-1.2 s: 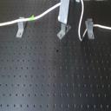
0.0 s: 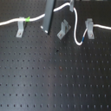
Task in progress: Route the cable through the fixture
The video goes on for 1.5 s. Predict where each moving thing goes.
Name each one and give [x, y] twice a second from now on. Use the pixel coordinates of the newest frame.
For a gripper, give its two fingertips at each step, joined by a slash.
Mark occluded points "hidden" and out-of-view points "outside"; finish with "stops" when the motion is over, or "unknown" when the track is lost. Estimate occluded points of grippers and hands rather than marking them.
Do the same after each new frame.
white cable with colored tape: [60, 21] [59, 22] [57, 23] [56, 23]
robot gripper: [72, 12]/[73, 10] [67, 12]/[69, 10] [63, 12]/[65, 10] [60, 12]/[62, 10]

